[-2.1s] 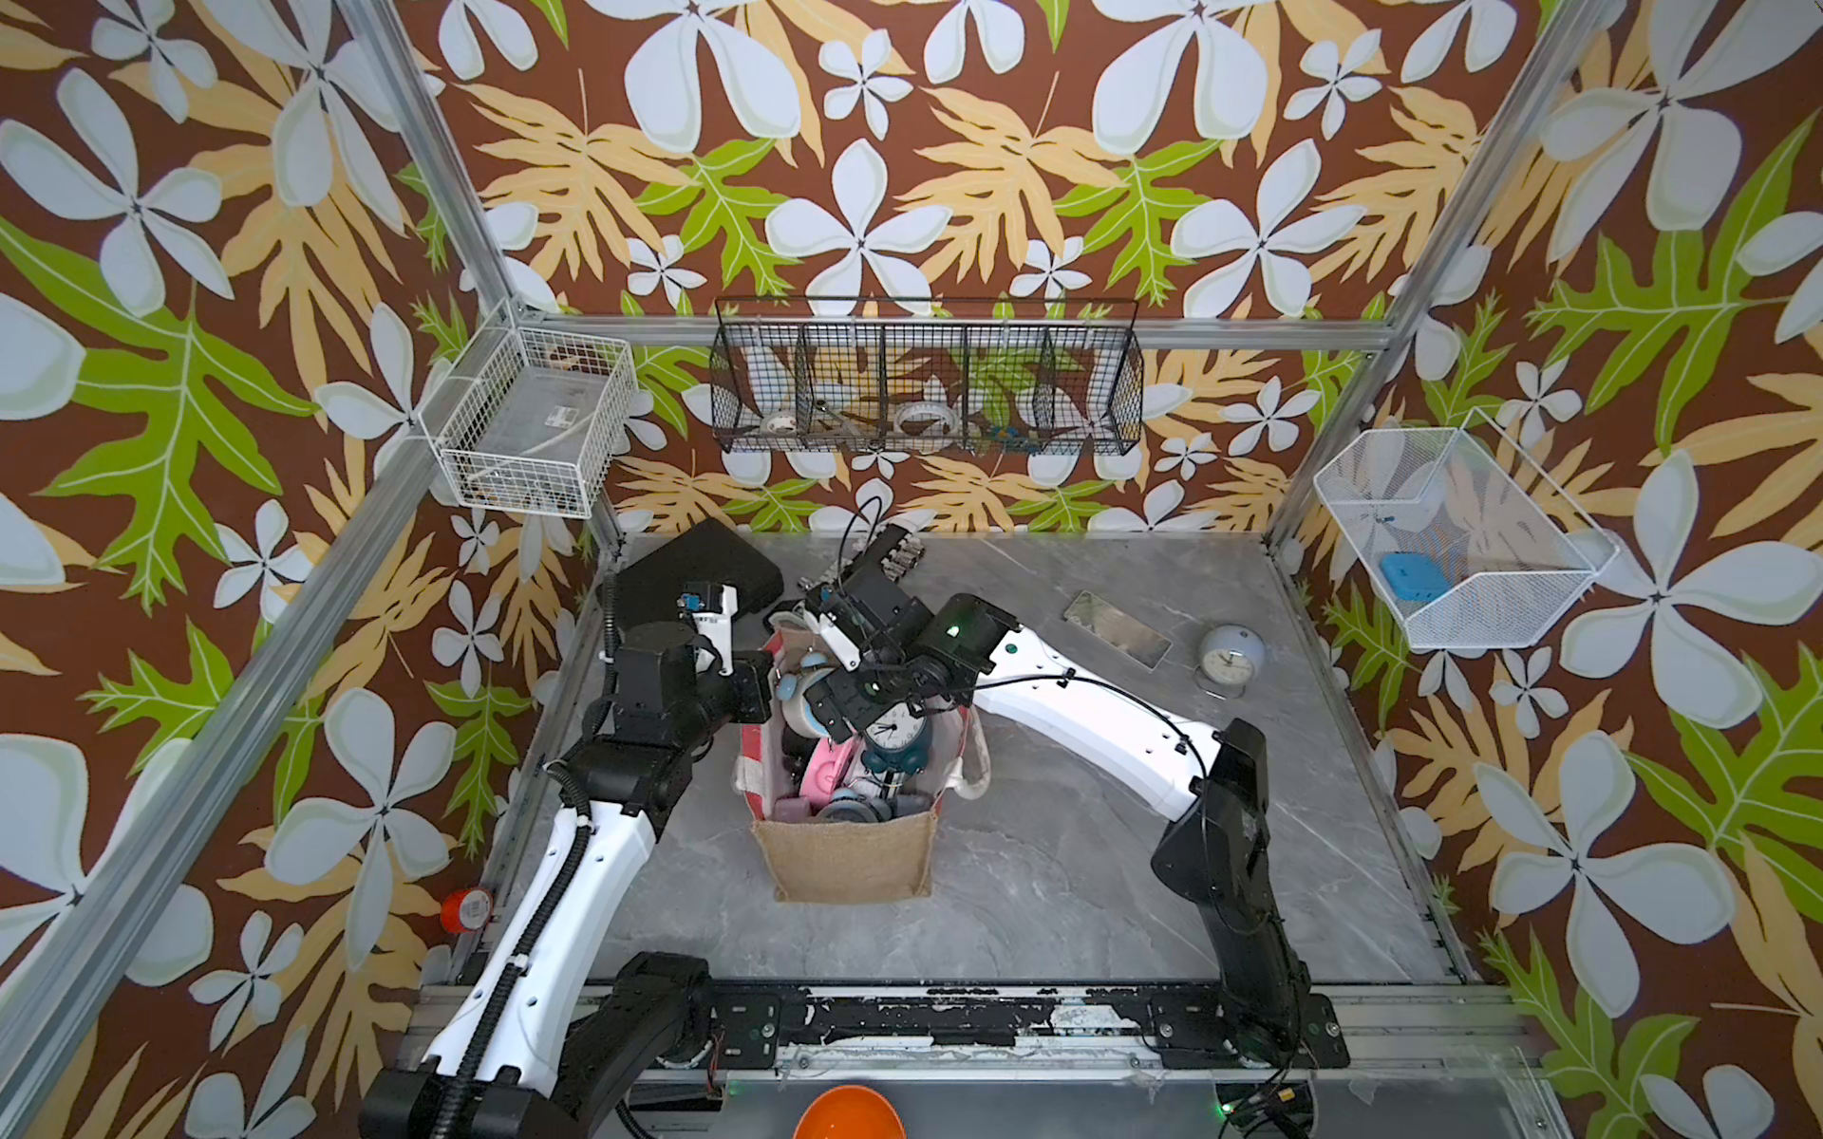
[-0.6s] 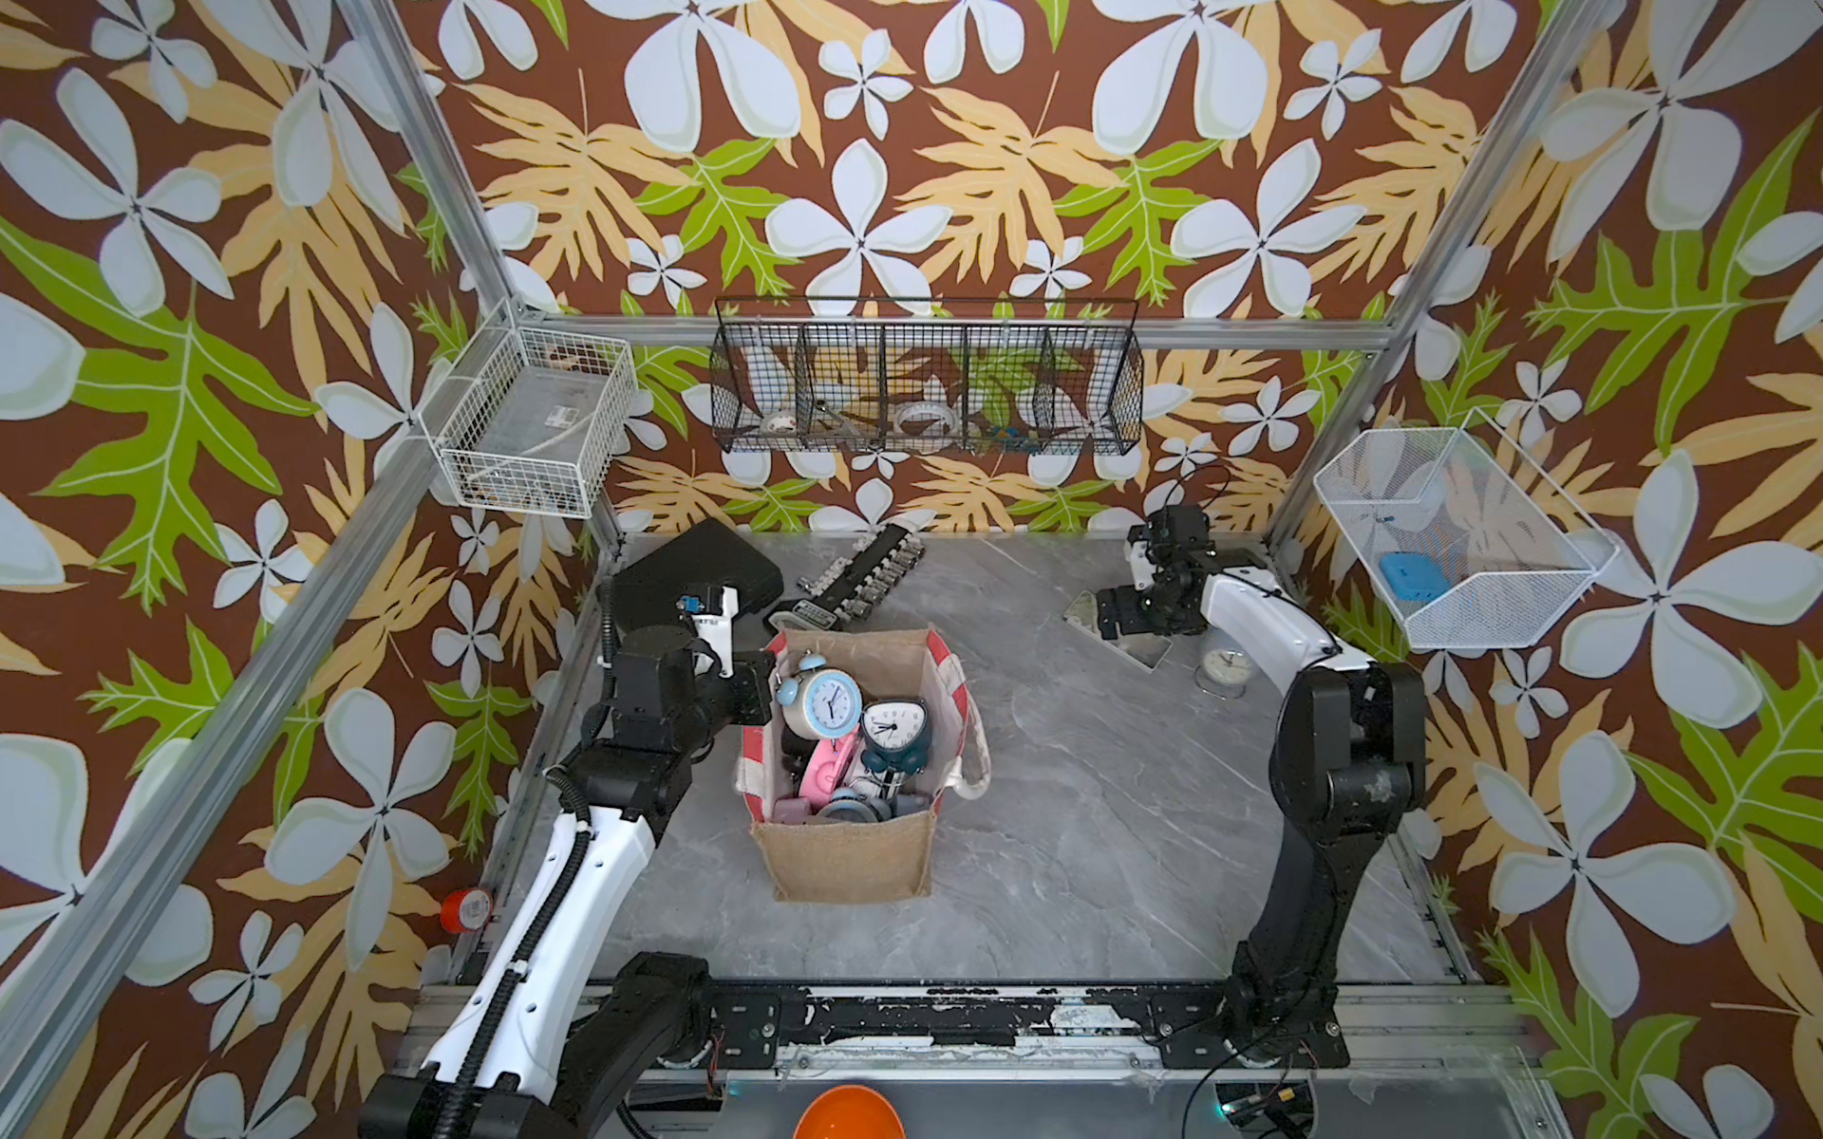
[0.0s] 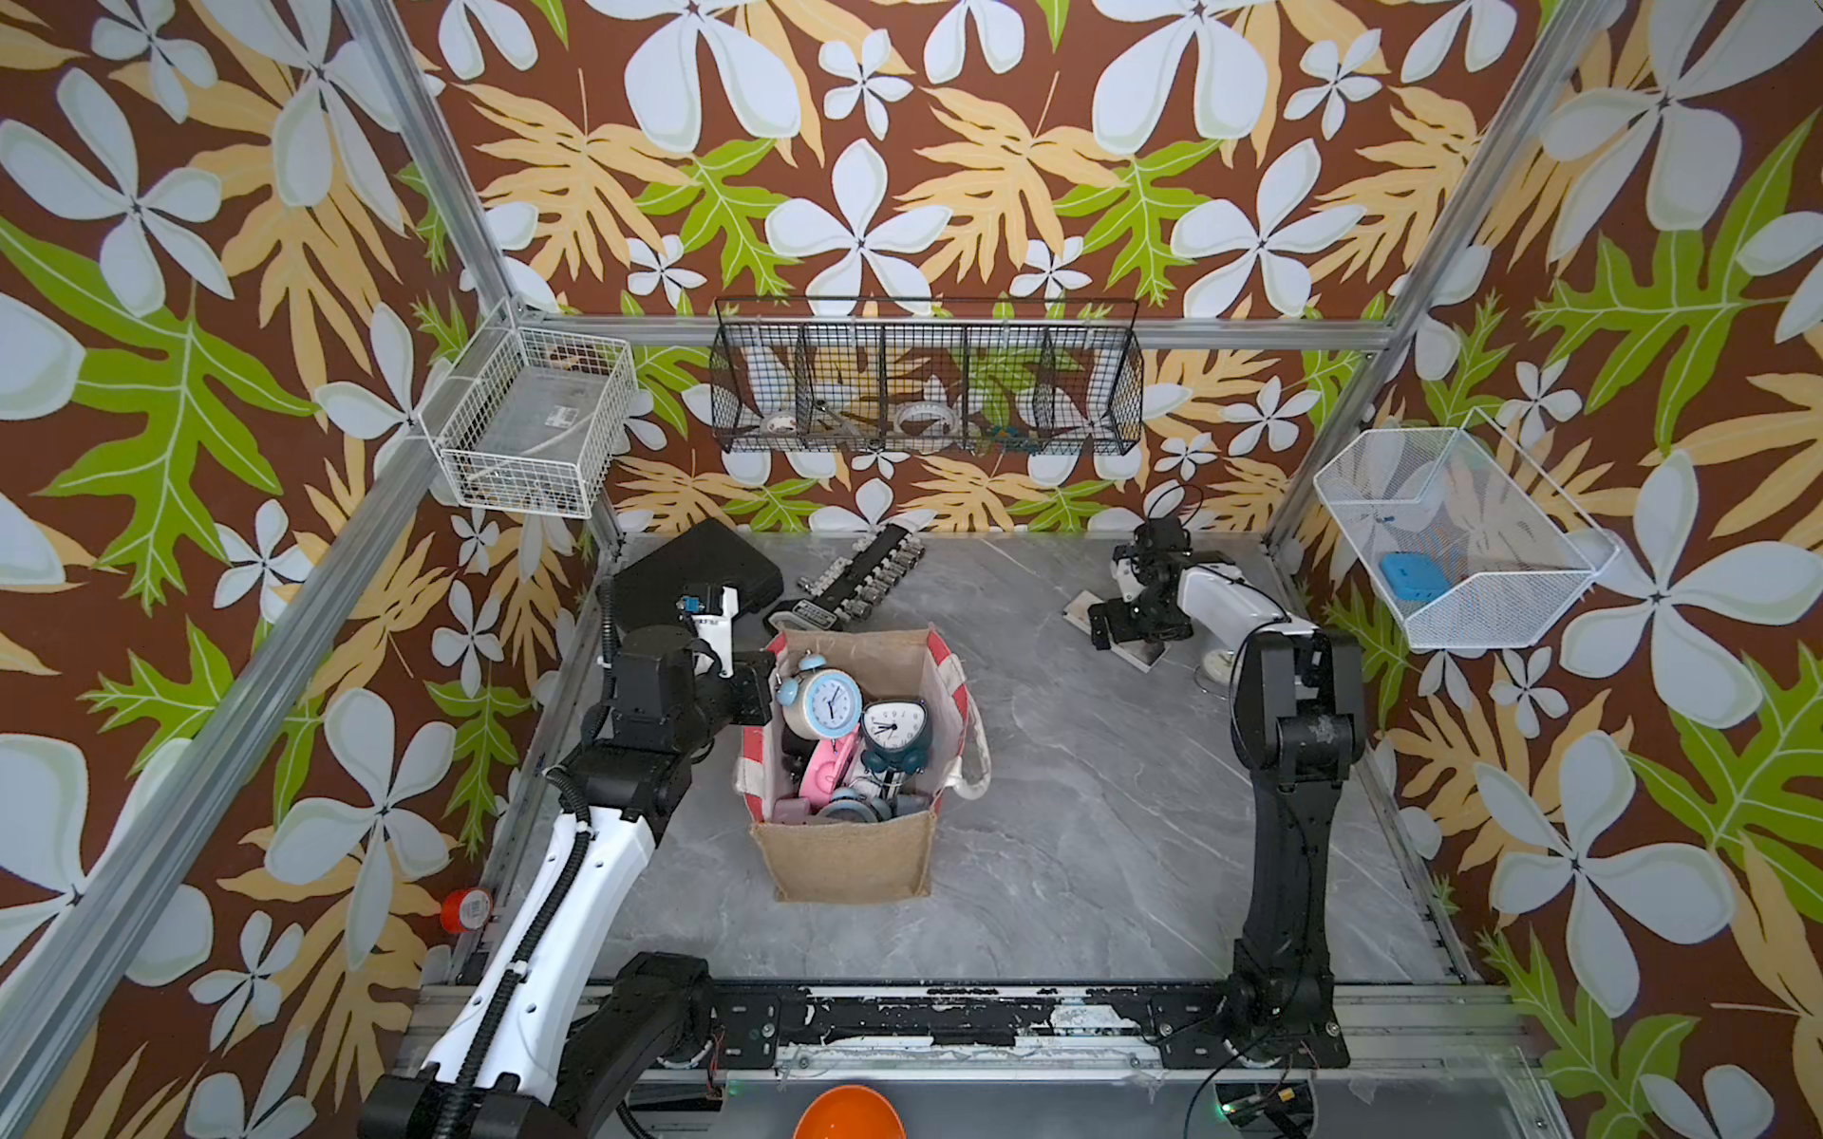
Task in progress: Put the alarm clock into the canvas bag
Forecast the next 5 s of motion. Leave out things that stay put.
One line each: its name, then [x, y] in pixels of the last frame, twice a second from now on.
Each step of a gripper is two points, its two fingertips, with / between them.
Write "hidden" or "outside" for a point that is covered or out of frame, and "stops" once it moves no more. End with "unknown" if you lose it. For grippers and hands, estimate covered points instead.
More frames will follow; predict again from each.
rectangular mirror-faced alarm clock: [1114, 629] [1108, 635] [1100, 635] [1102, 635] [1110, 609] [1065, 594] [985, 598] [912, 618] [869, 701] [840, 763] [840, 797]
robot's right gripper: [1094, 640]/[1152, 633] [1093, 648]/[1143, 641] [1082, 659]/[1124, 650] [1086, 657]/[1120, 650] [1098, 631]/[1129, 625] [1091, 588]/[1126, 582] [1012, 586]/[1049, 572] [917, 677]/[938, 639] [867, 751]/[874, 709] [880, 800]/[883, 757] [875, 833]/[877, 789]

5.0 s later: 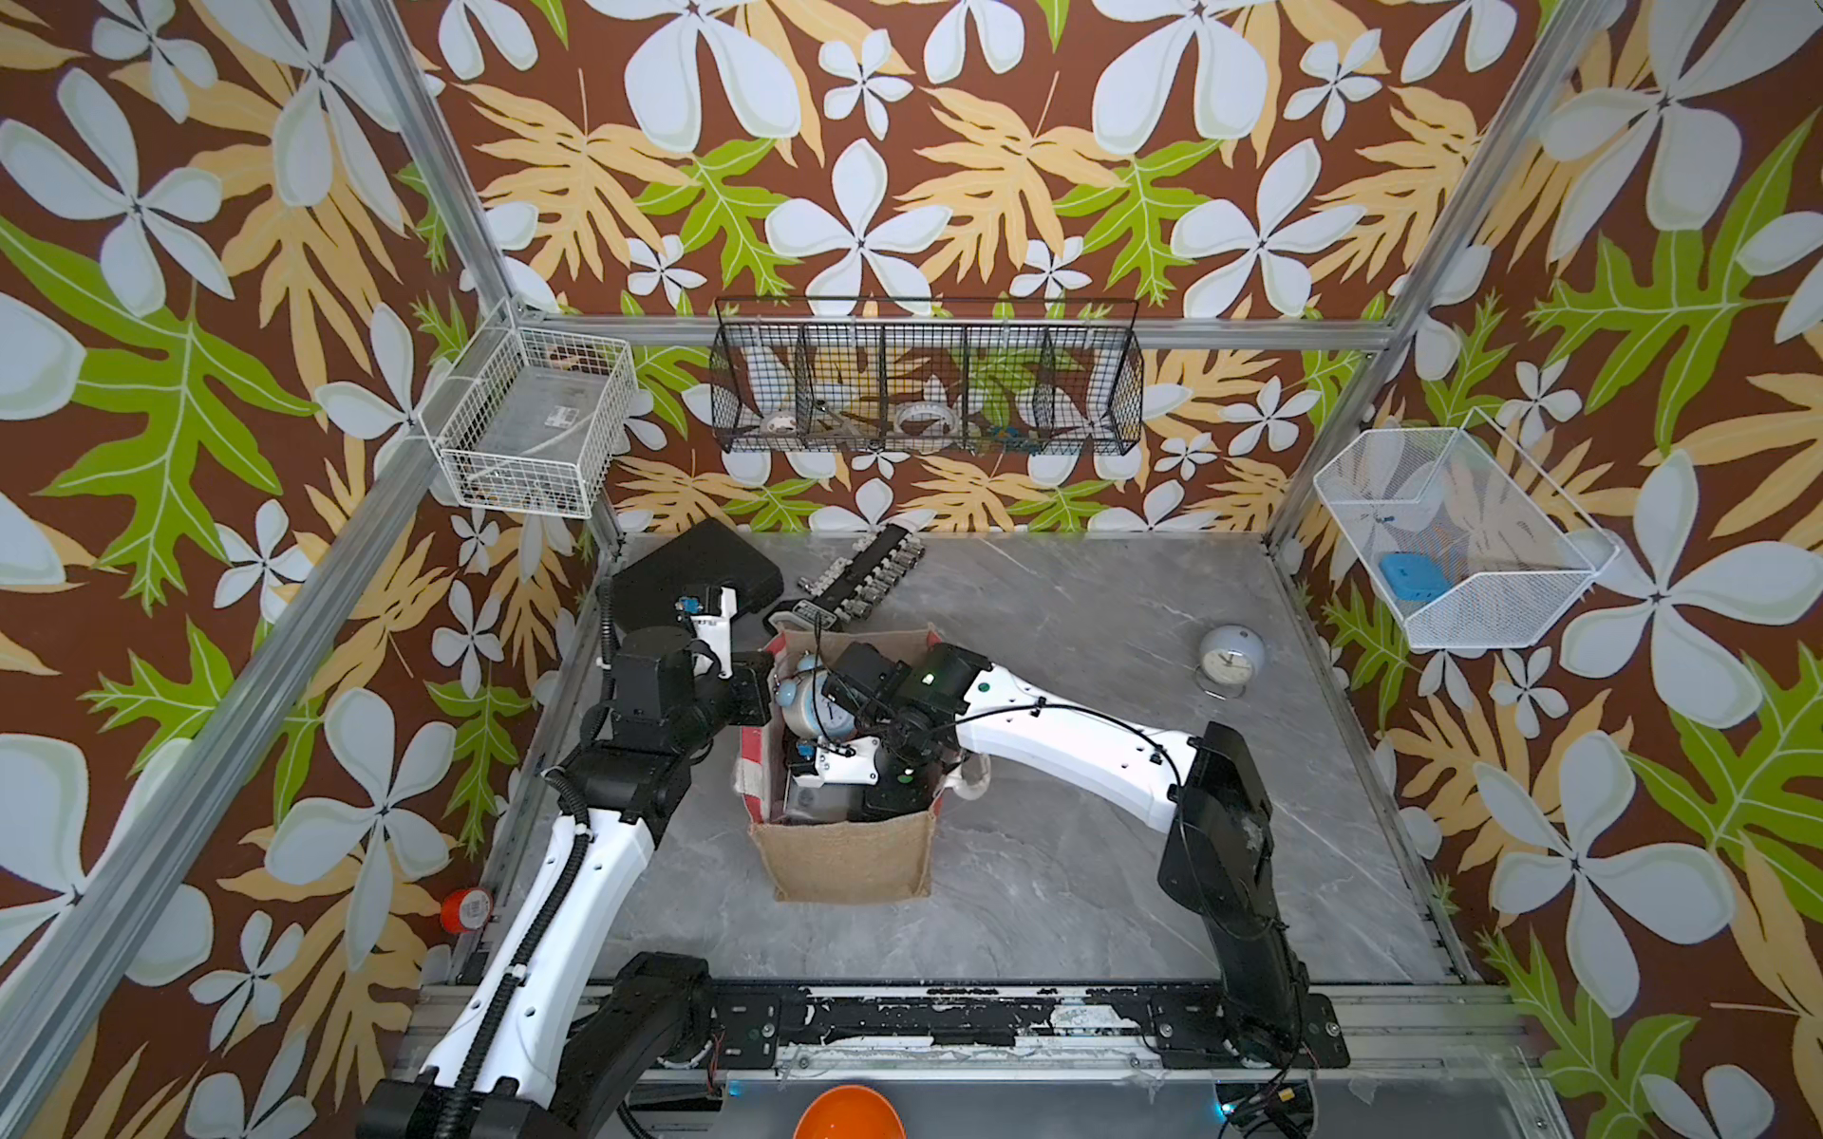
robot's right gripper: [875, 833]/[877, 788] [870, 841]/[873, 767] [860, 817]/[864, 739] [860, 737]/[890, 666] [927, 644]/[993, 608] [1084, 631]/[1153, 624] [1187, 635]/[1261, 653] [1209, 621]/[1280, 647] [1198, 630]/[1265, 654] [1195, 651]/[1260, 673] [1199, 652]/[1261, 674]

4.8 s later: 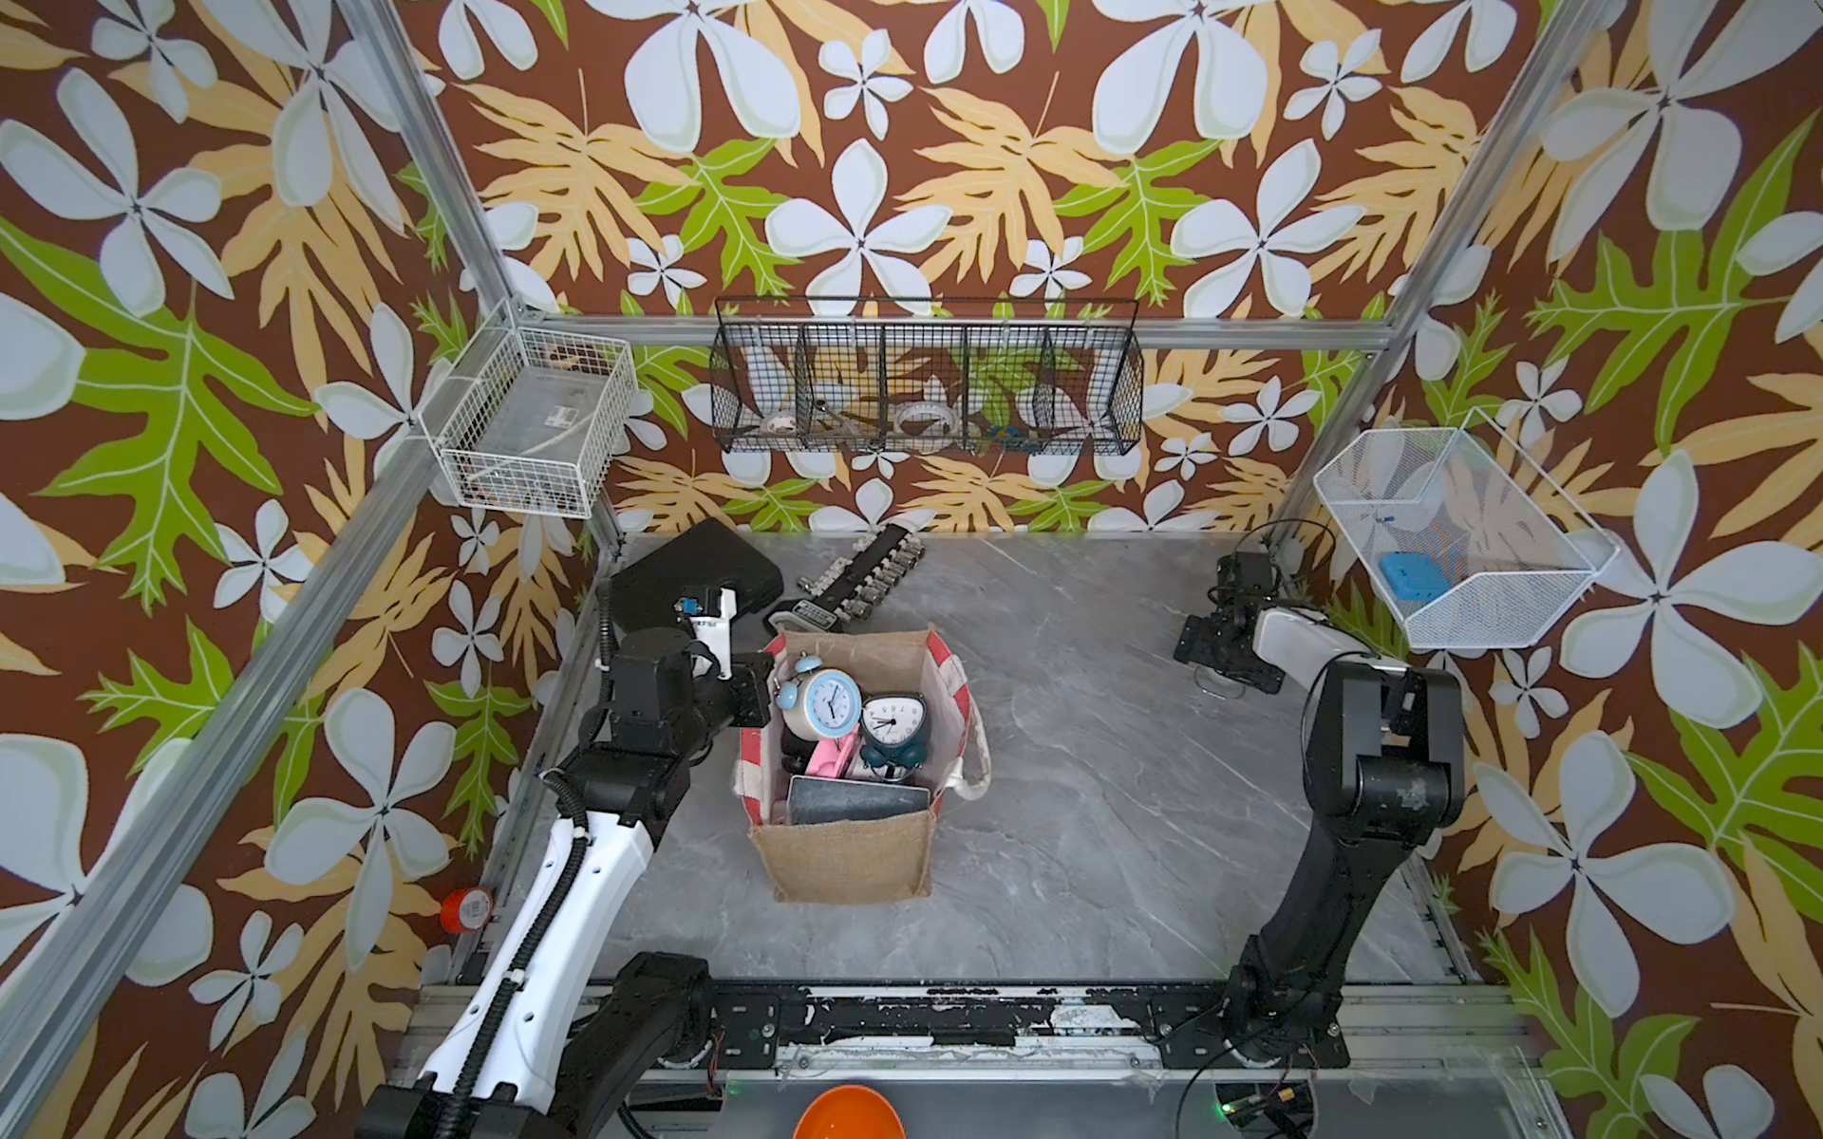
round grey alarm clock: [1228, 658] [1225, 663] [1239, 641] [1166, 572] [1048, 572] [928, 619] [878, 648] [876, 664] [873, 680] stops
robot's right gripper: [1195, 653]/[1259, 675] [1202, 653]/[1259, 673] [1210, 629]/[1266, 650] [1146, 566]/[1205, 578] [1001, 553]/[1056, 542] [871, 633]/[923, 600] [861, 697]/[907, 656] [868, 715]/[911, 673] [862, 715]/[907, 668] [860, 710]/[915, 652] [915, 678]/[980, 643]

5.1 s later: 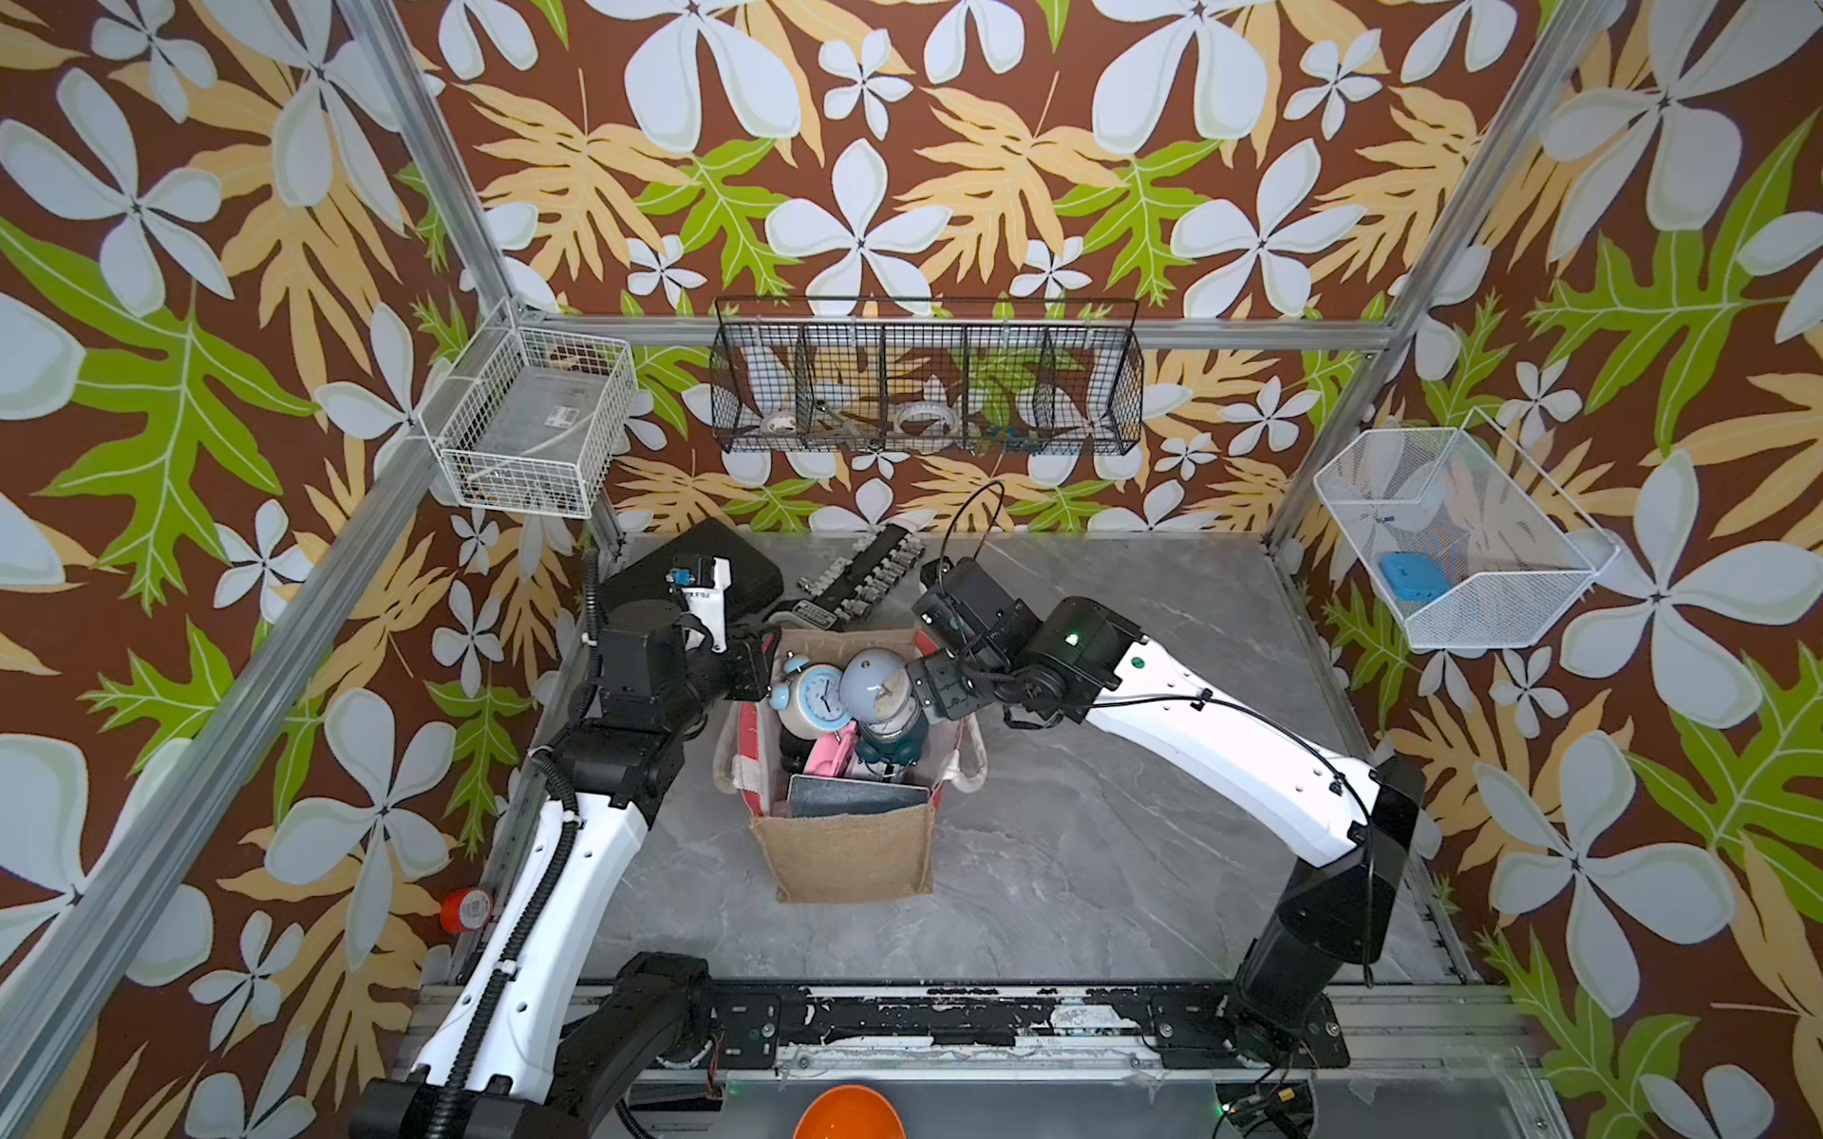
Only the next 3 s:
robot's left gripper: [751, 629]/[779, 630] [682, 633]/[751, 627] [631, 710]/[699, 676] [652, 748]/[723, 724] [688, 698]/[760, 695] stops
robot's right gripper: [922, 684]/[987, 652] [974, 642]/[1051, 620] [1155, 670]/[1237, 678] [1179, 727]/[1254, 739] [1169, 701]/[1244, 709] [1163, 695]/[1236, 700] [1160, 695]/[1234, 698]

